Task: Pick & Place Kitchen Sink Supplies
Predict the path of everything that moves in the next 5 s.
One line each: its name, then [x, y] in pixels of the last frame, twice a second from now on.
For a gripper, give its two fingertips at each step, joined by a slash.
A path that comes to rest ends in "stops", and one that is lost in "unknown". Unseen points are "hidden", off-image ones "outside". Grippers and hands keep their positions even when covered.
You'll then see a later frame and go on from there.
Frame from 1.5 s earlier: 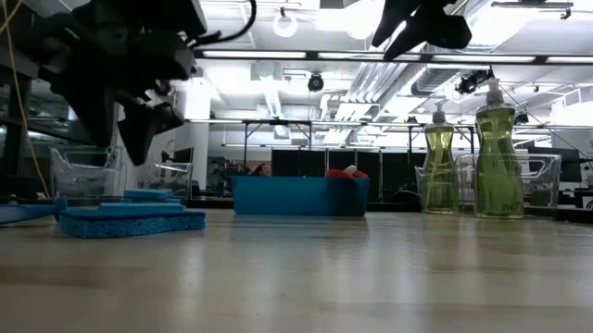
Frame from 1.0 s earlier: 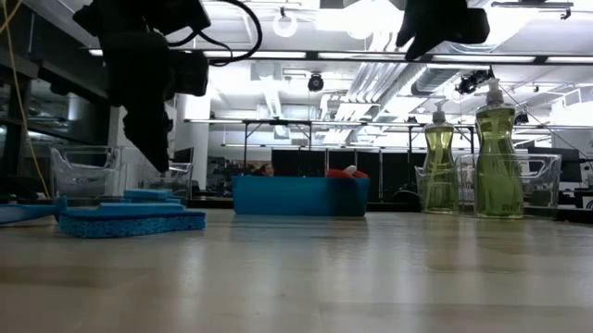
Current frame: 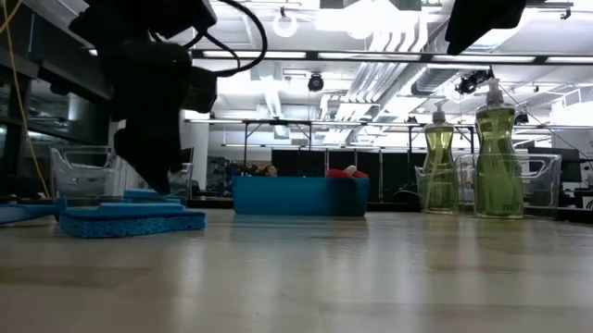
blue sponge scrubber head: [132, 221] [129, 219] [126, 216] [125, 217] [122, 214] [148, 181] [214, 119] [304, 21] [297, 13] [290, 5] [284, 1]
robot's left gripper: [166, 189]/[176, 166] [144, 209]/[156, 191] [135, 227]/[146, 217] [123, 244]/[131, 246] [122, 242]/[125, 244] [167, 193]/[168, 191] [230, 141]/[230, 134] outside outside outside outside
robot's right gripper: [449, 42]/[451, 53] [453, 42]/[455, 53] [455, 41]/[457, 53] [455, 41]/[457, 53] [453, 42]/[455, 53] [453, 42]/[455, 53] [452, 41]/[454, 53] [415, 9]/[415, 24] outside outside outside

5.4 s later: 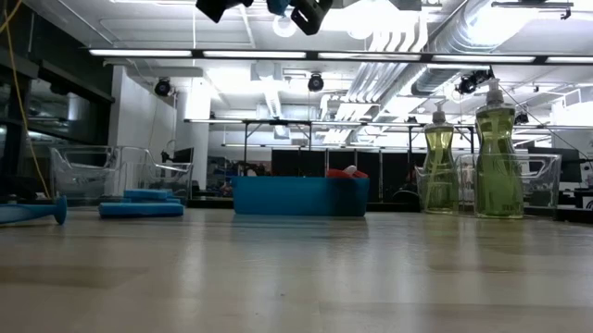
blue sponge scrubber head: [280, 0] [275, 3] [271, 3] [268, 3] [275, 8] [282, 24] [290, 39] [290, 49] [283, 56] [284, 56] [284, 38]
robot's left gripper: outside outside outside outside outside [328, 14]/outside [296, 68]/[277, 38] [265, 66]/[253, 63] [251, 69]/[234, 77] [260, 49]/[236, 70] [278, 17]/[256, 45]
robot's right gripper: outside outside outside outside outside outside [338, 13]/[338, 13] [319, 23]/[320, 23] [309, 37]/[309, 37] [308, 49]/[308, 49] [304, 28]/[304, 29]

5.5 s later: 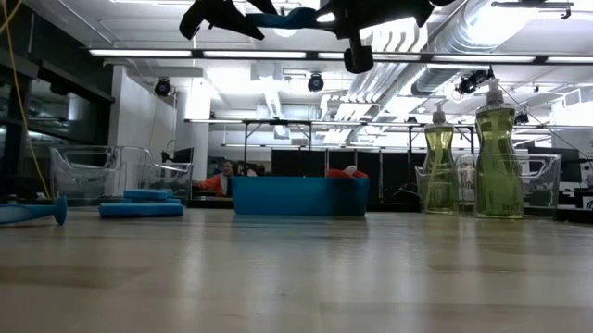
blue sponge scrubber head: [284, 19] [283, 18] [283, 23] [266, 39] [243, 57] [222, 78] [207, 105] [192, 125] [178, 140] [163, 156] [156, 168]
robot's left gripper: [276, 19]/[263, 37] [279, 14]/[273, 24] [274, 22]/[274, 23] [265, 35]/[264, 36] [243, 56]/[243, 57] [220, 77]/[220, 78] [202, 107]/[202, 108] [191, 118]/[191, 118] [182, 131]/[182, 132] [157, 148]/[156, 149] [155, 158]/[154, 159]
robot's right gripper: [303, 21]/[303, 22] [304, 24]/[304, 25] [302, 16]/[303, 24] outside/[332, 11] outside outside/[331, 7] [300, 1]/[309, 17] [300, 2]/[309, 18] [300, 3]/[309, 18] [298, 10]/[307, 25] [290, 18]/[299, 33]

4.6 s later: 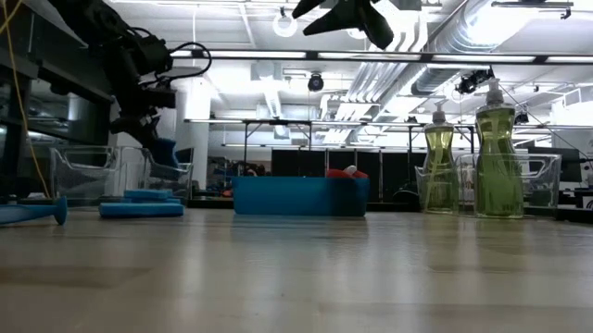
blue sponge scrubber head: [160, 159] [155, 169] [152, 175] [150, 185] stops
robot's left gripper: [157, 149]/[157, 150] [154, 161]/[153, 162] [150, 164]/[143, 171] [145, 157]/[133, 162] [142, 152]/[130, 154] [143, 140]/[132, 142] [144, 122]/[135, 120] [141, 93]/[135, 83] [145, 61]/[134, 33] [136, 88]/[128, 66] [119, 133]/[135, 120]
robot's right gripper: [296, 15]/[305, 29] [289, 17]/[299, 32] [286, 8]/[295, 25] [286, 6]/[295, 23] [286, 2]/[294, 21] [291, 8]/[299, 27] [296, 21]/[304, 43] [304, 34]/[314, 58] [324, 57]/[334, 77] [353, 80]/[364, 95] [403, 97]/[413, 105]

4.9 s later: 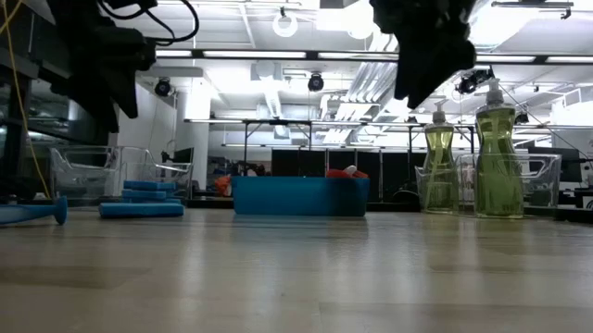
flat blue sponge: [141, 210] [141, 210] [141, 210] [141, 210] [155, 212] [172, 215] [170, 215] [170, 215] [170, 213] [172, 211] [176, 209]
robot's left gripper: [116, 128]/[133, 115] [143, 155]/[144, 156] [134, 184]/[130, 199] [128, 199]/[127, 212] [123, 219]/[121, 217] [158, 205]/[159, 181] [169, 187]/[171, 161] [166, 179]/[171, 166] [157, 214]/[158, 208] [165, 216]/[166, 216] [157, 228]/[157, 238]
robot's right gripper: [397, 98]/[409, 107] [409, 92]/[419, 100] [415, 88]/[425, 97] [418, 87]/[428, 97] [418, 84]/[429, 96] [421, 81]/[431, 93] stops

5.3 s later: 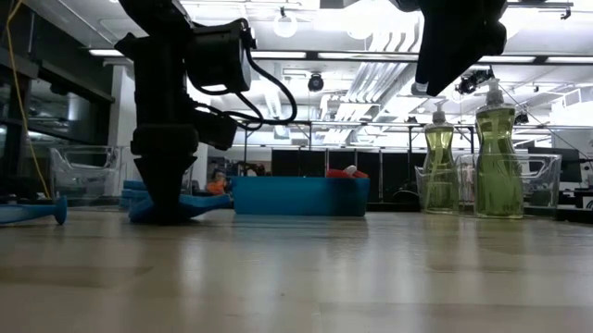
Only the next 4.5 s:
flat blue sponge: [178, 207] [170, 205] [162, 202] [177, 189] [200, 159] [201, 134] [188, 118] [174, 127] [160, 142] [146, 157]
robot's left gripper: [153, 229]/[152, 237] [146, 230]/[145, 235] [128, 210]/[126, 213] [159, 192]/[159, 194] [187, 156]/[187, 158] [197, 128]/[198, 129] [180, 112]/[181, 113] [166, 121]/[167, 122] [139, 154]/[143, 155] [141, 156]/[146, 158]
robot's right gripper: [421, 81]/[431, 93] [422, 82]/[432, 93] [417, 83]/[427, 92] [420, 83]/[428, 93] [417, 83]/[427, 92] [419, 83]/[428, 92] [398, 84]/[411, 94] [373, 90]/[389, 100] [365, 93]/[382, 103] [365, 93]/[382, 102]

